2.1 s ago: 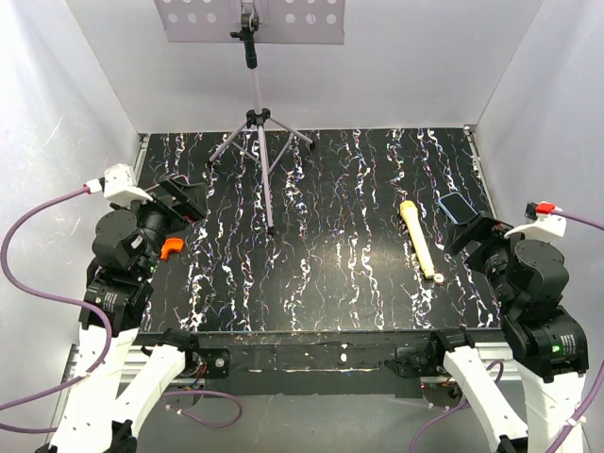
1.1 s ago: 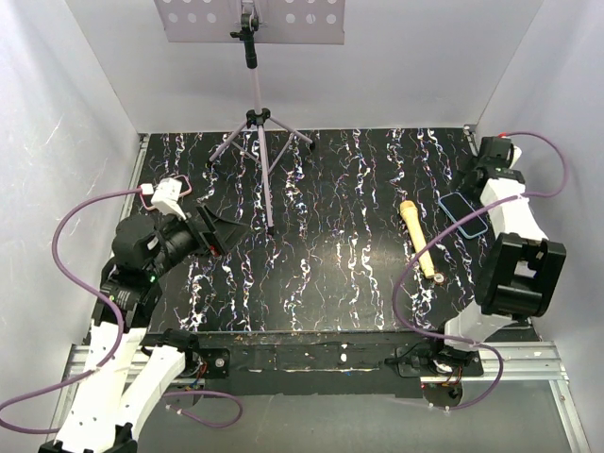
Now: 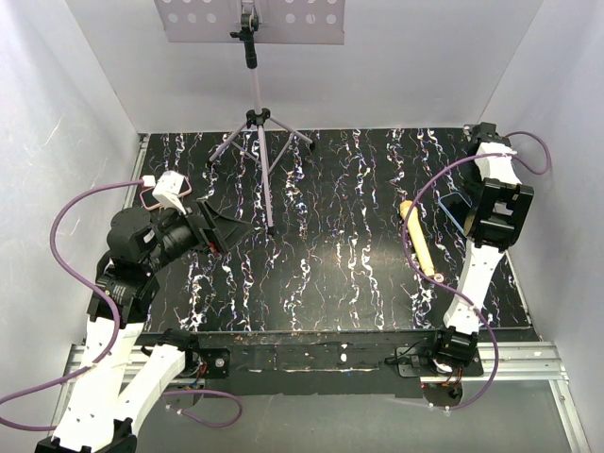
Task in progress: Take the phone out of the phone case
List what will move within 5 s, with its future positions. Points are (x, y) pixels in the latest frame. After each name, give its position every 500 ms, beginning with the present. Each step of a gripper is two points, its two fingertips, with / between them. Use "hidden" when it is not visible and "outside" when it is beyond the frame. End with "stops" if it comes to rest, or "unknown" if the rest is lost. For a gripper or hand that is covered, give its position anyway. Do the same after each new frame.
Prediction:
phone in light blue case: (462, 215) (457, 222) (445, 243) (445, 243) (444, 245) (441, 246) (437, 246) stops
cream toy microphone: (416, 238) (415, 238) (407, 241) (390, 243) (387, 244) (393, 243) (404, 241) (403, 241) (393, 243) (390, 243) (397, 242)
robot's right gripper: (478, 202)/(478, 202) (466, 214)/(468, 214) (443, 215)/(466, 227) (474, 218)/(474, 218) (477, 245)/(477, 245) (452, 264)/(458, 266) (429, 230)/(454, 239) (425, 238)/(449, 244) stops

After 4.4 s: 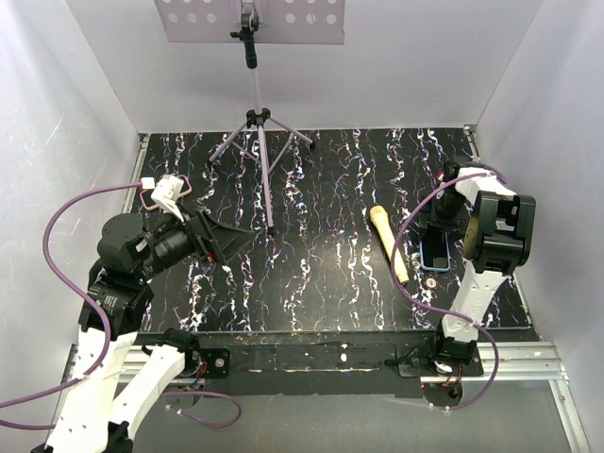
phone in light blue case: (434, 247) (435, 243) (434, 240) (429, 238) stops
cream toy microphone: (389, 243) (396, 242) (402, 242) (396, 242) (393, 242) (396, 242) stops
robot's left gripper: (233, 226)/(255, 233) (233, 226)/(254, 232) (234, 228)/(255, 232) (239, 232)/(257, 232) (242, 228)/(260, 227) (242, 229)/(260, 229) (242, 229)/(260, 230) (241, 228)/(260, 231) (242, 229)/(261, 232) (244, 233)/(262, 234) (245, 237)/(264, 235)
robot's right gripper: (421, 240)/(445, 245) (421, 240)/(445, 245) (425, 228)/(449, 235) (423, 230)/(445, 237) (421, 231)/(444, 238) (416, 229)/(442, 236) (412, 241)/(438, 243) stops

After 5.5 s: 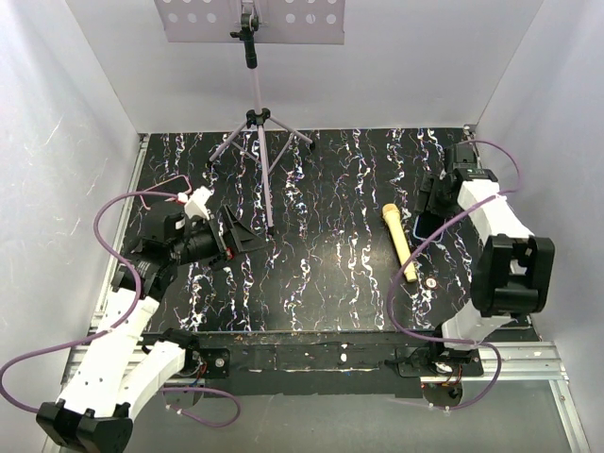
phone in light blue case: (431, 220) (337, 228) (298, 263) (295, 261) (294, 258) (278, 252) (273, 239) (269, 232) (267, 230) (303, 238) (309, 280)
robot's left gripper: (247, 256)/(267, 243) (265, 256)/(283, 243) (265, 249)/(280, 233) (276, 252)/(290, 240) (288, 246)/(290, 244) (270, 242)/(272, 240) (262, 234)/(262, 231) (259, 229)/(259, 226) (259, 227)/(258, 225) (254, 254)/(268, 231) (273, 256)/(296, 253)
robot's right gripper: (419, 213)/(444, 220) (327, 233)/(346, 231) (288, 270)/(306, 262) (279, 264)/(297, 255) (280, 264)/(299, 255) (291, 266)/(311, 259) (295, 256)/(308, 268) (283, 247)/(294, 259) (280, 239)/(280, 239) (315, 242)/(315, 243) (325, 278)/(325, 277)

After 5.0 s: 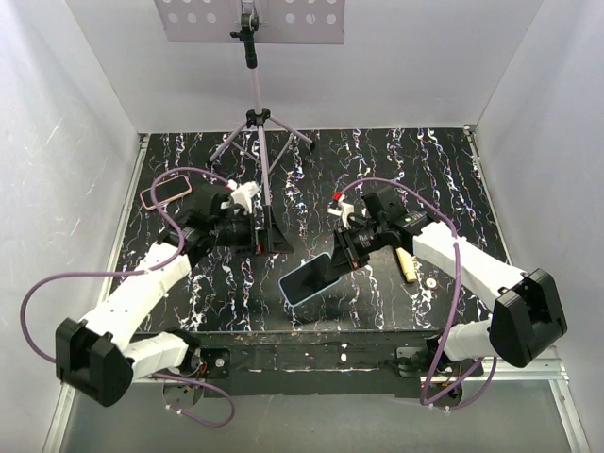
phone in light blue case: (310, 279) (304, 287) (302, 287) (306, 273) (310, 260) (313, 249) (318, 248) (329, 242) (331, 242) (331, 240) (333, 228)
robot's left gripper: (270, 254)/(293, 250) (305, 281)/(313, 283) (307, 281)/(308, 281) (313, 254)/(314, 253) (316, 247)/(316, 246) (316, 245)/(317, 244) (306, 254)/(314, 248) (306, 264)/(310, 262) (311, 268)/(313, 267) (315, 268)/(316, 268) (320, 254)/(320, 254)
robot's right gripper: (325, 276)/(326, 276) (322, 281)/(322, 281) (318, 277)/(320, 274) (313, 251)/(312, 253) (311, 232)/(310, 234) (312, 228)/(312, 229) (321, 225)/(320, 226) (327, 223)/(327, 224) (328, 222)/(327, 223) (327, 221)/(327, 222) (327, 210)/(326, 211)

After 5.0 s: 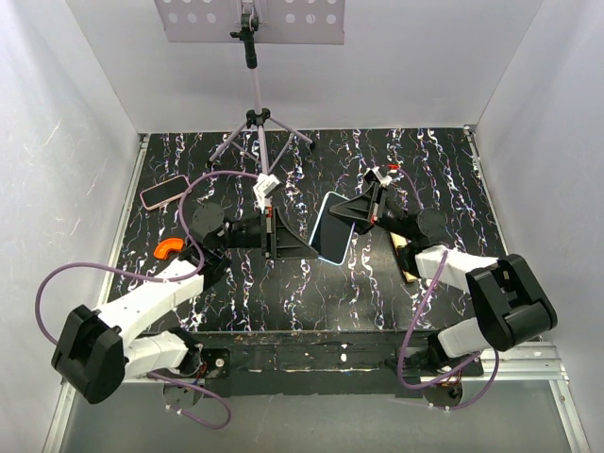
phone in light blue case: (333, 228) (333, 225) (329, 231) (327, 231) (327, 226) (331, 221) (333, 222) (334, 222) (335, 220) (337, 219) (338, 215)
robot's left gripper: (320, 254)/(319, 254) (323, 252)/(323, 253) (317, 250)/(318, 257) (317, 260)/(318, 256) (319, 265)/(320, 262) (323, 260)/(324, 259) (330, 256)/(330, 254) (330, 256)/(331, 252) (330, 254)/(331, 252) (331, 254)/(331, 253) (333, 247)/(333, 247)
robot's right gripper: (327, 210)/(326, 211) (321, 206)/(320, 208) (318, 209)/(317, 211) (316, 210)/(316, 211) (318, 202)/(318, 202) (321, 199)/(321, 199) (324, 201)/(324, 201) (325, 199)/(325, 200) (329, 196)/(329, 196) stops

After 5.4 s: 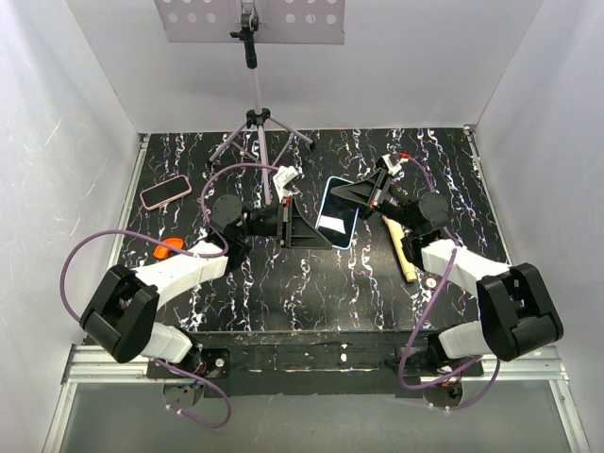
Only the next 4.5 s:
phone in light blue case: (338, 212) (338, 212) (339, 212) (338, 213) (337, 213) (330, 209) (321, 209) (314, 216) (312, 212) (309, 206)
robot's left gripper: (333, 246)/(333, 246) (334, 246)/(333, 246) (334, 247)/(331, 250) (330, 254)/(328, 258) (329, 254)/(327, 259) (314, 242)/(317, 243) (309, 244)/(313, 241) (303, 247)/(306, 235) (306, 228)/(307, 226) (299, 222)/(301, 222)
robot's right gripper: (329, 191)/(328, 193) (328, 190)/(327, 191) (327, 189)/(326, 190) (322, 194)/(321, 196) (321, 192)/(320, 194) (320, 185)/(319, 187) (313, 185)/(312, 187) (304, 193)/(303, 195) (303, 191)/(303, 192) (299, 180)/(298, 182)

